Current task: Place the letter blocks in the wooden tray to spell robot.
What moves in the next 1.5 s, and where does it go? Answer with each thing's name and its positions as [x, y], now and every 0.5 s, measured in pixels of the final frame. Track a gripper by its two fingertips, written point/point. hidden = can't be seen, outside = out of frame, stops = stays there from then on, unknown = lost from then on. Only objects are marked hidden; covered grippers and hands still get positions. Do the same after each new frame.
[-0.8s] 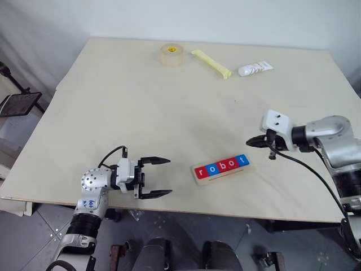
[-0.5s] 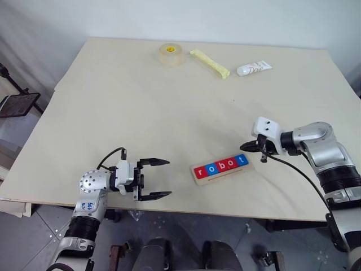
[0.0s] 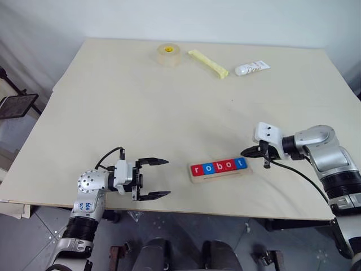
blue letter t block: [240, 163] [241, 168] [242, 169] [243, 170]
left gripper: [169, 162]/[171, 192] [169, 160]/[171, 190] [163, 151]/[166, 180] [156, 141]/[160, 168]
right gripper: [240, 153]/[241, 155] [244, 159]/[244, 160] [257, 159]/[256, 167] [275, 159]/[271, 176]

